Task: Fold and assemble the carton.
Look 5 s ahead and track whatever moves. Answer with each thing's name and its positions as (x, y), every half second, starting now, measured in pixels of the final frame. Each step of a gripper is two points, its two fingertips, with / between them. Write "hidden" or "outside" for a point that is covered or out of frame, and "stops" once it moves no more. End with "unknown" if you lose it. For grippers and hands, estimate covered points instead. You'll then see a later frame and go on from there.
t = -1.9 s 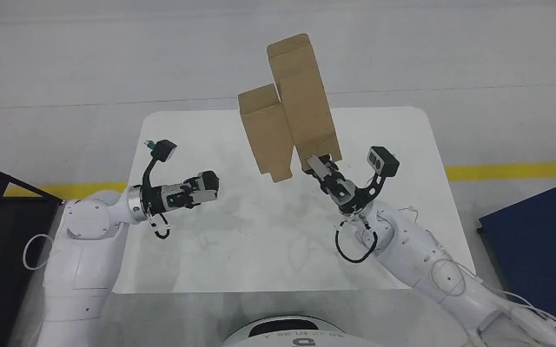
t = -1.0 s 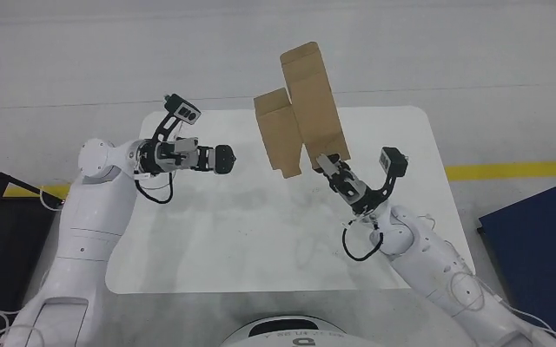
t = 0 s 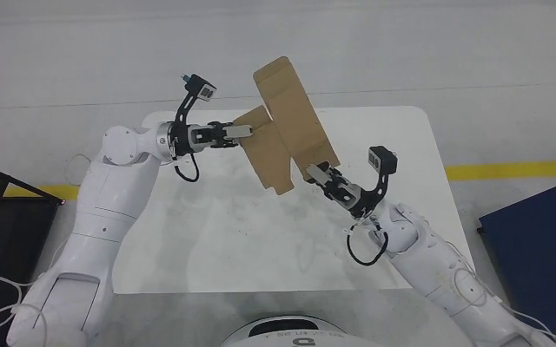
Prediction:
brown cardboard carton: (285, 133) (276, 137) (269, 154) (262, 182) (266, 190) (268, 186) (265, 186) (264, 184) (270, 176) (270, 176) (260, 171)
robot's left gripper: (259, 132)/(252, 130) (251, 132)/(251, 132) (241, 148)/(241, 148) (240, 176)/(240, 176) (248, 182)/(248, 182) (244, 176)/(242, 180) (247, 176)/(245, 179) (243, 173)/(243, 173) (257, 163)/(257, 164) (263, 154)/(264, 154) (257, 149)/(257, 149)
robot's right gripper: (308, 165)/(308, 165) (301, 168)/(301, 167) (342, 164)/(334, 146) (299, 195)/(304, 165) (289, 204)/(289, 179) (286, 191)/(286, 191) (283, 193)/(283, 193) (290, 182)/(290, 173) (289, 189)/(305, 161) (273, 213)/(285, 173) (277, 209)/(284, 164)

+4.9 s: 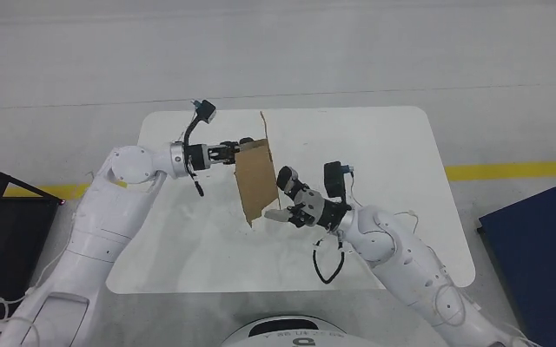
brown cardboard carton: (259, 175) (262, 156) (269, 160) (273, 162) (268, 160) (261, 157) (259, 159) (264, 162) (259, 165) (254, 183) (250, 194)
robot's left gripper: (260, 149)/(260, 149) (248, 140)/(247, 140) (256, 145)/(256, 145) (262, 153)/(262, 153) (248, 141)/(248, 141) (241, 139)/(241, 139) (244, 148)/(244, 148) (245, 148)/(245, 148) (244, 154)/(244, 153) (210, 148)/(187, 124) (239, 179)/(232, 167)
robot's right gripper: (268, 217)/(277, 172) (326, 192)/(330, 145) (301, 193)/(315, 152) (287, 177)/(299, 154) (291, 184)/(300, 157) (283, 172)/(291, 161) (275, 181)/(293, 157) (274, 174)/(294, 156) (277, 171)/(277, 170) (284, 178)/(285, 178) (268, 194)/(268, 193)

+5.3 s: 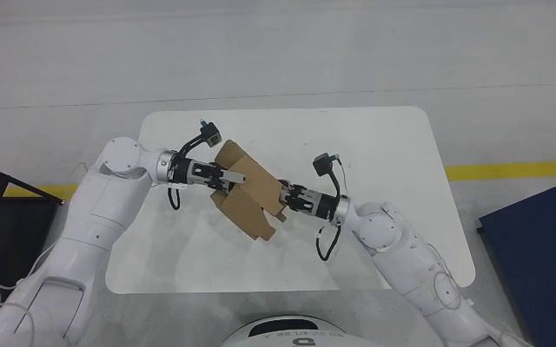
brown cardboard carton: (248, 193) (250, 195) (251, 197) (251, 197) (248, 186) (243, 169) (240, 163) (242, 163) (244, 163) (248, 169) (254, 177)
robot's left gripper: (246, 185)/(245, 179) (246, 186)/(246, 181) (249, 189)/(250, 184) (255, 189)/(255, 189) (252, 176)/(252, 176) (239, 158)/(239, 157) (241, 157)/(241, 156) (243, 153)/(243, 153) (243, 155)/(243, 154) (247, 159)/(247, 158) (248, 178)/(241, 160)
robot's right gripper: (270, 188)/(270, 188) (266, 195)/(266, 195) (264, 201)/(265, 200) (264, 201)/(264, 201) (262, 199)/(265, 197) (273, 196)/(279, 181) (284, 187)/(284, 176) (275, 182)/(276, 178) (277, 180)/(277, 178) (274, 180)/(274, 180) (277, 175)/(277, 175)

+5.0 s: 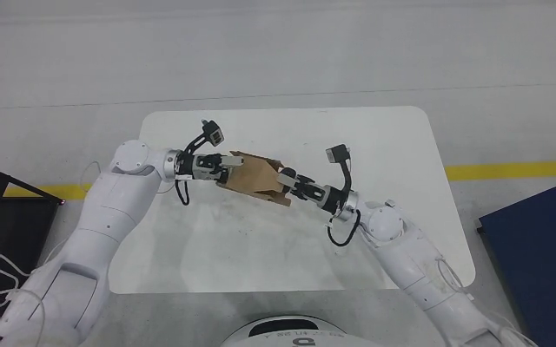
brown cardboard carton: (254, 177) (249, 174) (244, 170) (241, 166) (247, 162) (256, 164) (262, 171) (261, 170) (255, 163) (254, 167) (258, 168)
robot's left gripper: (248, 178)/(241, 160) (252, 180)/(248, 169) (249, 173)/(248, 171) (245, 159)/(244, 158) (232, 134)/(232, 133) (257, 145)/(257, 145) (266, 154)/(265, 154) (272, 161)/(272, 160) (258, 146)/(258, 145) (261, 151)/(261, 150) (268, 158)/(268, 157)
robot's right gripper: (277, 175)/(277, 175) (277, 174)/(277, 174) (274, 177)/(274, 176) (302, 180)/(294, 163) (302, 163)/(310, 156) (304, 160)/(311, 156) (293, 166)/(305, 161) (278, 169)/(296, 165) (305, 159)/(318, 156) (277, 175)/(293, 168) (268, 176)/(291, 170)

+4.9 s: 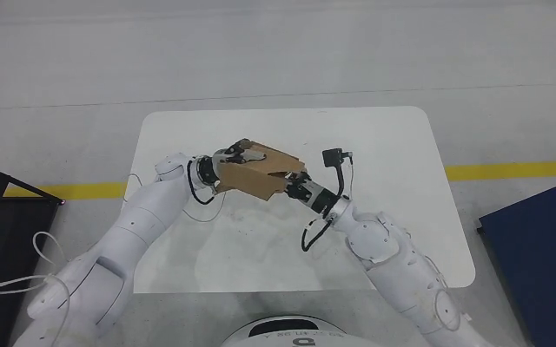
brown cardboard carton: (258, 169) (256, 165) (254, 162) (256, 167) (258, 168) (257, 170) (259, 178) (260, 186) stops
robot's left gripper: (268, 157)/(268, 156) (268, 158)/(268, 157) (249, 135)/(248, 135) (262, 148)/(262, 147) (264, 149)/(263, 148) (269, 161)/(268, 160) (271, 164)/(270, 164) (270, 169)/(270, 169) (272, 172)/(272, 172) stops
robot's right gripper: (269, 176)/(290, 169) (270, 172)/(290, 165) (301, 162)/(312, 156) (283, 171)/(298, 162) (285, 168)/(301, 158) (306, 156)/(312, 154) (282, 175)/(295, 165) (298, 184)/(305, 163) (283, 189)/(300, 166) (284, 195)/(302, 167) (269, 197)/(291, 171)

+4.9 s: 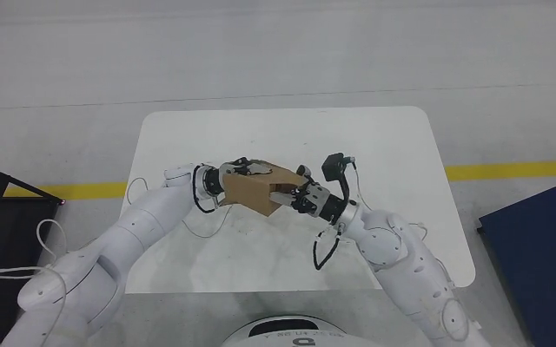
brown cardboard carton: (259, 186) (258, 185) (255, 177) (253, 178) (250, 177) (245, 174) (241, 171) (243, 174) (245, 175) (242, 171) (236, 168)
robot's left gripper: (273, 172)/(273, 172) (273, 172)/(272, 171) (263, 158)/(263, 157) (266, 163)/(266, 163) (257, 159)/(256, 158) (254, 167)/(254, 167) (254, 163)/(254, 163) (258, 166)/(258, 166) (259, 167)/(258, 166) (255, 161)/(255, 160) (249, 157)/(248, 157)
robot's right gripper: (271, 196)/(293, 171) (277, 189)/(297, 166) (302, 170)/(314, 157) (282, 175)/(299, 163) (294, 169)/(304, 158) (343, 151)/(298, 166) (318, 151)/(283, 169) (307, 155)/(276, 171) (294, 158)/(267, 174) (276, 165)/(265, 173) (269, 174)/(265, 179)

